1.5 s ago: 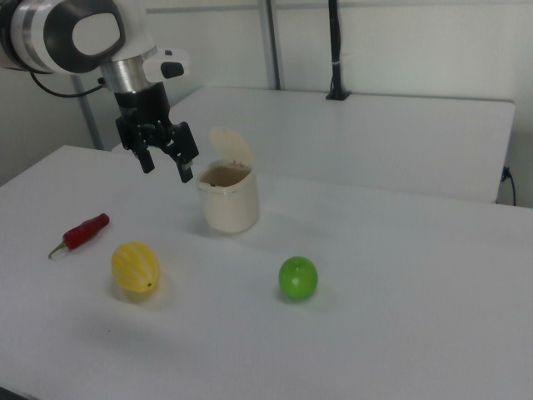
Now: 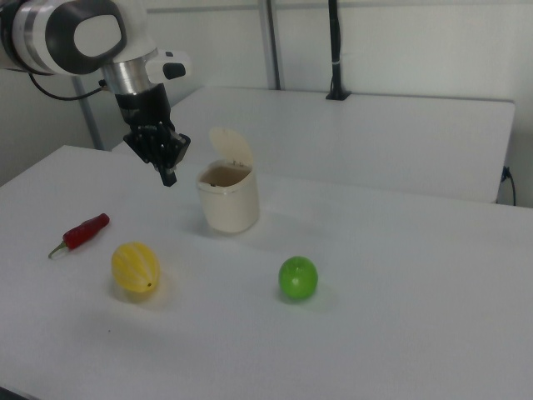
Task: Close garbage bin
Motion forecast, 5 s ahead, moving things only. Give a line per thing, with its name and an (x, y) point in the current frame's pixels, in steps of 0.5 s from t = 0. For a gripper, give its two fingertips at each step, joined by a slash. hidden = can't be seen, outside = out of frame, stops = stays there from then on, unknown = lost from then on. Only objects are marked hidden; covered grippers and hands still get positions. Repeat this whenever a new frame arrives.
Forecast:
cream garbage bin lid: (232, 148) (232, 148) (232, 148) (232, 148) (232, 148) (232, 148) (231, 150) (227, 160) (225, 169) stops
gripper: (173, 184)/(173, 184) (178, 181)/(177, 181) (215, 145)/(215, 145) (232, 116)/(232, 116) (232, 111)/(232, 111) (240, 120)/(239, 120) (236, 130)/(236, 130) (231, 153)/(230, 153) (223, 169)/(222, 169) (222, 177)/(222, 176) (219, 175)/(219, 175)

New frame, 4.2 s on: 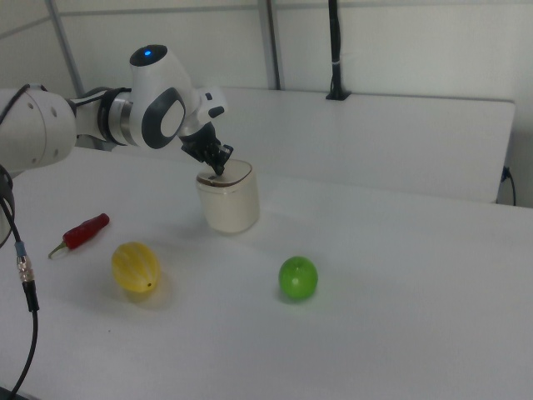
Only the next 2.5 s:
gripper: (223, 172)/(222, 172) (221, 176)/(221, 176) (216, 172)/(216, 172) (193, 162)/(192, 162) (162, 176)/(162, 176) (148, 185)/(146, 185)

